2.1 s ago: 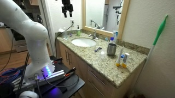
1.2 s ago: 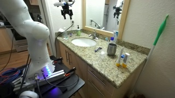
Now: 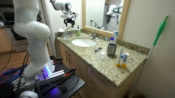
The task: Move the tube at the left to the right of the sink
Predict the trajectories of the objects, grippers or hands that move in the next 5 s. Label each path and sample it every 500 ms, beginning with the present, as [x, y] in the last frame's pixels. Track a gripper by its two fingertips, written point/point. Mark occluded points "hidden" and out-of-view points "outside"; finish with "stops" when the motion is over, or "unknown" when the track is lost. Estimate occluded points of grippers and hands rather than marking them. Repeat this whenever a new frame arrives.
gripper: [73, 27]/[67, 27] [74, 28]/[68, 28] [74, 31]/[69, 31] [74, 32]/[69, 31] [75, 32]/[70, 31] [75, 31]/[70, 31] [73, 32]/[68, 31] [74, 32]/[69, 31] [75, 35]/[70, 35] [74, 36]/[69, 36] [73, 36]/[68, 35]

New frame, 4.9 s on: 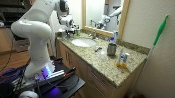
green soap pump bottle: [78, 32] [78, 32] [78, 32] [78, 32] [78, 32] [78, 32] [78, 32] [78, 32] [78, 32] [76, 33] [80, 38]
gripper: [73, 36]/[68, 35] [73, 36]/[69, 36] [71, 36]/[71, 36] [71, 36]/[70, 36] [71, 36]/[68, 35] [70, 36]/[65, 34] [70, 36]/[67, 35] [69, 35]/[69, 35] [69, 34]/[69, 34] [70, 33]/[70, 33] [68, 31]/[68, 31]

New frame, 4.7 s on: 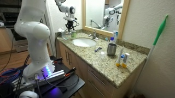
purple and white toothpaste tube: [69, 33] [68, 34] [66, 35] [65, 36] [70, 36] [77, 38] [83, 42] [88, 46] [94, 51] [99, 54] [102, 55]
green soap pump bottle: [74, 34] [86, 43] [91, 45] stops
gripper: [69, 32]/[69, 32] [68, 32]/[68, 32] [67, 33]/[67, 33] [63, 34]/[63, 34] [67, 34]/[67, 34] [75, 33]/[75, 33] [79, 37]/[79, 37] [86, 43]/[87, 43] [89, 45]/[89, 45] [97, 51]/[97, 51] [102, 49]/[102, 49]

